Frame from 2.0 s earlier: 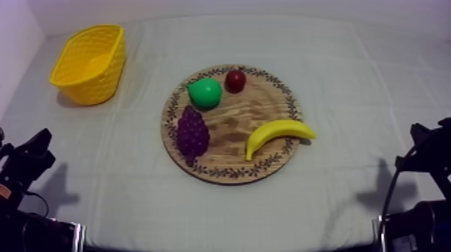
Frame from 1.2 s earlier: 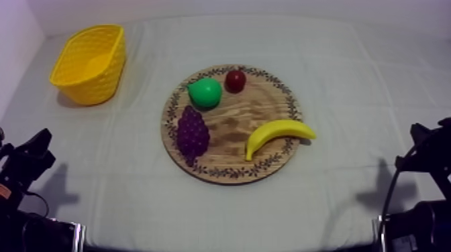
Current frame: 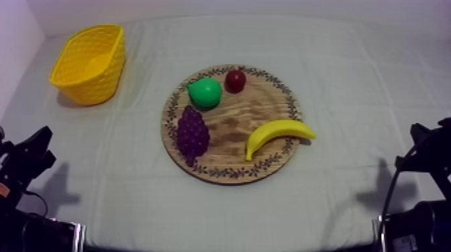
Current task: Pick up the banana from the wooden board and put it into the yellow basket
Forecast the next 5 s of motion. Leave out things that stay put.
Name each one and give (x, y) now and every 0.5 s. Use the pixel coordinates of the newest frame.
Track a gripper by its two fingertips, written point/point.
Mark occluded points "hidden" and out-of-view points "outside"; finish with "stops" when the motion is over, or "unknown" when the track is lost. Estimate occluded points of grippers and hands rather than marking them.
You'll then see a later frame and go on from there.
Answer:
yellow banana: (278, 134) (278, 134) (278, 134) (278, 134) (278, 134) (278, 134) (278, 134) (278, 134) (278, 134) (278, 134) (278, 116)
robot's left gripper: (50, 132)/(50, 132) (39, 80)/(39, 80) outside outside (220, 62)/(221, 63) (223, 80)/(236, 100) (218, 82)/(244, 120) (228, 92)/(252, 127) (239, 97)/(261, 125) (246, 110)/(265, 135) (255, 127)/(268, 146)

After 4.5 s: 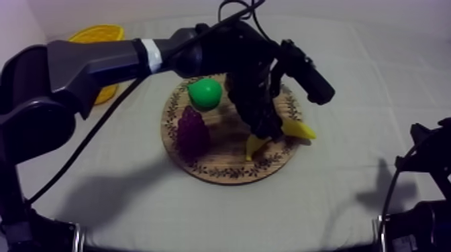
yellow banana: (278, 134) (278, 116) (278, 99) (239, 38) (140, 18) (85, 32) (87, 48) (94, 65) (94, 70) stops
robot's left gripper: (246, 110)/(265, 135) (255, 127)/(268, 146) (256, 118)/(266, 134) (211, 29)/(225, 43) (104, 11)/(119, 18) (67, 45)/(81, 48) (72, 56)/(86, 57) (72, 57)/(90, 60) (82, 56)/(83, 56) (66, 78)/(66, 78) (58, 139)/(58, 139)

